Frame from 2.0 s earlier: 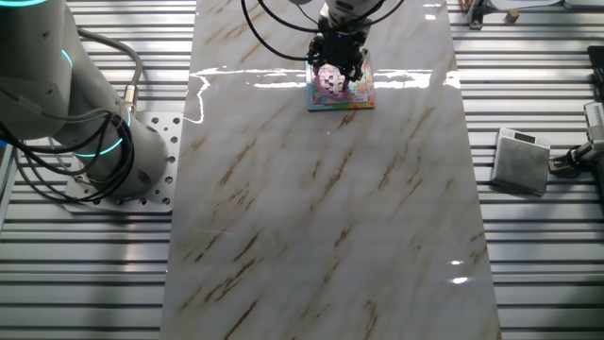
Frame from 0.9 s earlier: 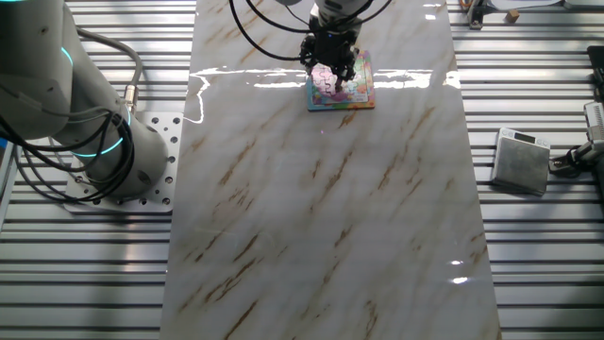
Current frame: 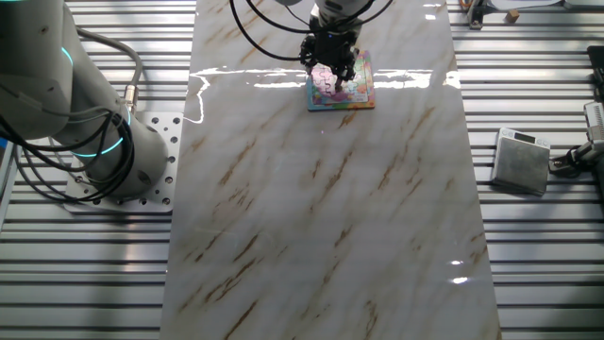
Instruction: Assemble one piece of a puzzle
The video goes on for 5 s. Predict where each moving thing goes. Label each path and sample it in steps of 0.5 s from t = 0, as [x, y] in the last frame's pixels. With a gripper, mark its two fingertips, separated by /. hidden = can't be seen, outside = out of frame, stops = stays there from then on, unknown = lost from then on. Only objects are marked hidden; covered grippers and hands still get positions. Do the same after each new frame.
gripper: [312, 75]/[336, 84] [312, 74]/[336, 83] [312, 73]/[336, 82] [312, 73]/[335, 83] [310, 76]/[334, 85] [305, 79]/[328, 88] [304, 81]/[328, 89] [309, 80]/[333, 89] [317, 83]/[341, 92] stops

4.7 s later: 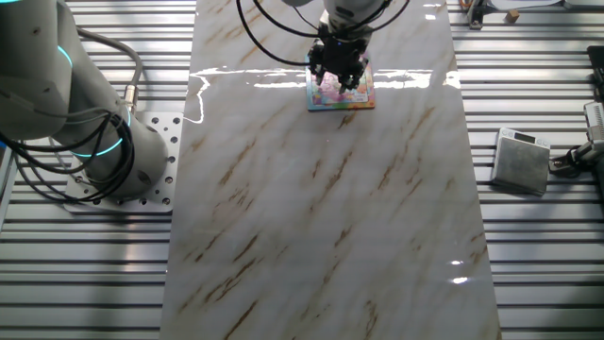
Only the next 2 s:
gripper: [323, 85]/[339, 92] [320, 83]/[343, 94] [342, 118]/[358, 125] [352, 132]/[370, 139] [346, 124]/[370, 137]

